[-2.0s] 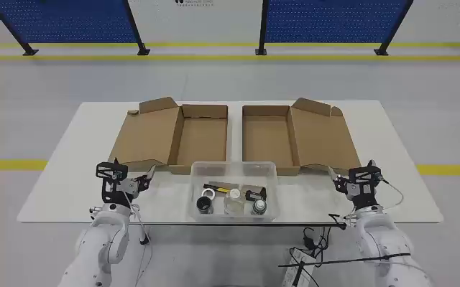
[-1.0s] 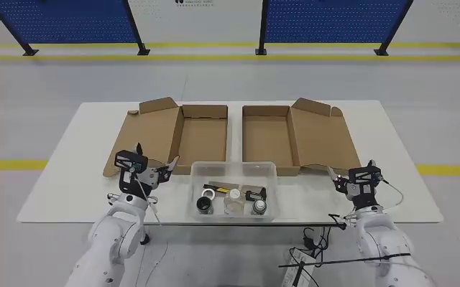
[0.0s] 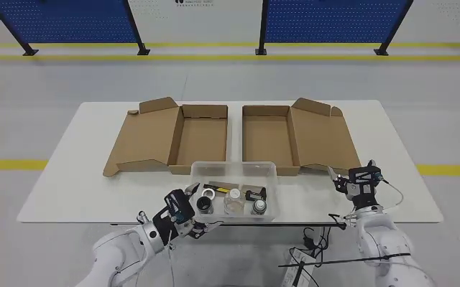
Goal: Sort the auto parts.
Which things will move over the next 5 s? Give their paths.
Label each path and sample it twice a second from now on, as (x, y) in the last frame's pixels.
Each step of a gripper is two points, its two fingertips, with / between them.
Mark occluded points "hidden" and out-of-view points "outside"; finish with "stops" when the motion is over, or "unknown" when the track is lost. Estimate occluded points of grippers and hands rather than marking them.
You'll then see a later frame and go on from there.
clear plastic bottle with white cap: (234, 202) (234, 202) (234, 202) (234, 202) (234, 200) (233, 190) (232, 182) (238, 193) (234, 190) (226, 176) (216, 152)
robot's left gripper: (199, 186)/(224, 232) (214, 186)/(239, 228) (222, 181)/(251, 216) (224, 186)/(253, 218) (230, 190)/(252, 215) (233, 184)/(248, 200) (231, 169)/(248, 185) (237, 182)/(250, 200) (228, 175)/(236, 190) (221, 161)/(234, 179) (211, 136)/(227, 149)

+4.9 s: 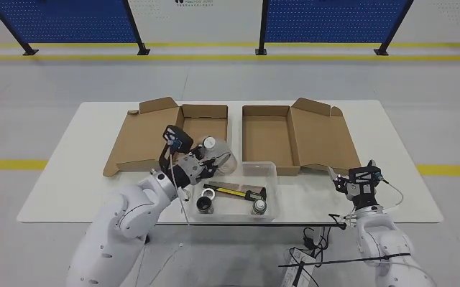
clear plastic bottle with white cap: (219, 156) (205, 136) (201, 132) (192, 136) (186, 141) (185, 145) (184, 148) stops
robot's left gripper: (216, 144)/(231, 158) (202, 126)/(219, 137) (197, 121)/(215, 131) (189, 124)/(205, 130) (182, 132)/(199, 137) (180, 137)/(196, 142) (176, 138)/(201, 146) (168, 131)/(203, 143) (187, 136)/(219, 162) (208, 163)/(228, 200) (208, 161)/(228, 199)

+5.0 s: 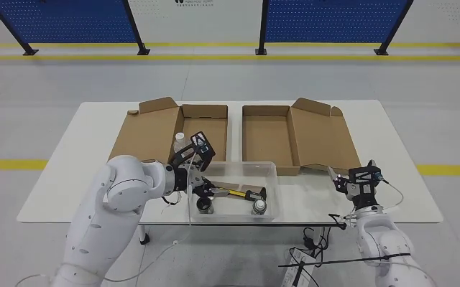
dark hollow metal cylinder: (205, 205) (205, 205) (205, 205) (205, 205) (205, 205) (204, 206) (204, 206) (205, 206) (205, 206) (209, 204) (213, 198)
robot's left gripper: (208, 161)/(228, 199) (210, 167)/(225, 207) (205, 173)/(217, 211) (203, 180)/(210, 208) (202, 183)/(207, 206) (201, 186)/(206, 209) (203, 190)/(206, 211) (204, 193)/(206, 212) (205, 199)/(206, 207) (208, 199)/(208, 200) (213, 192)/(213, 193)

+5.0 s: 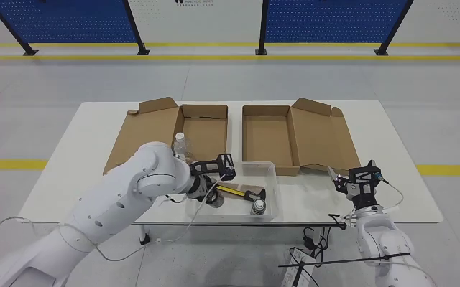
dark hollow metal cylinder: (213, 198) (220, 206) (227, 213) (233, 216) (235, 177) (226, 154) (213, 144) (208, 143) stops
robot's left gripper: (213, 192)/(213, 193) (233, 209)/(233, 210) (234, 212)/(234, 213) (233, 209)/(233, 210) (232, 169)/(232, 170) (224, 150)/(225, 151) (211, 141)/(211, 141) (204, 140)/(205, 140) (204, 140)/(205, 140) (200, 134)/(201, 134) (202, 138)/(202, 139)

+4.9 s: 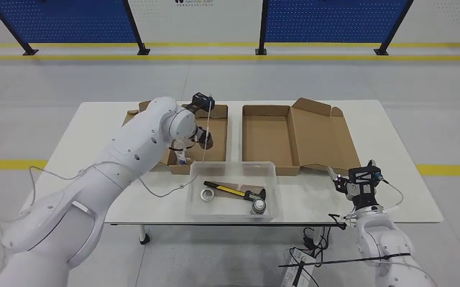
dark hollow metal cylinder: (205, 140) (211, 146) (212, 150) (212, 153) (211, 154) (210, 155) (209, 156) (209, 156) hidden hidden hidden
robot's left gripper: (201, 137)/(202, 138) (207, 143)/(208, 144) (209, 148)/(210, 148) (210, 151)/(210, 151) (209, 155)/(211, 156) (196, 137)/(220, 159) (207, 121)/(232, 145) (218, 130)/(240, 160) (210, 143)/(231, 178) (210, 143)/(232, 178) (246, 169)/(268, 205)

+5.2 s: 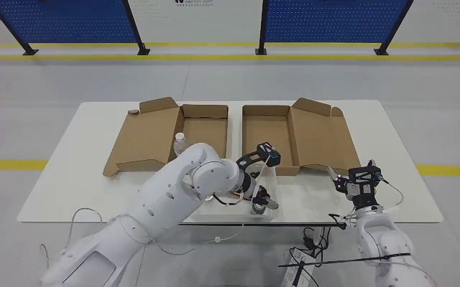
robot's left gripper: (253, 177)/(277, 212) (248, 185)/(278, 213) (248, 190)/(278, 218) (247, 193)/(274, 219) (248, 194)/(272, 216) (250, 194)/(270, 213) (248, 194)/(269, 213) (249, 195)/(268, 213) (249, 196)/(265, 211) (252, 198)/(263, 209) (252, 196)/(264, 207)

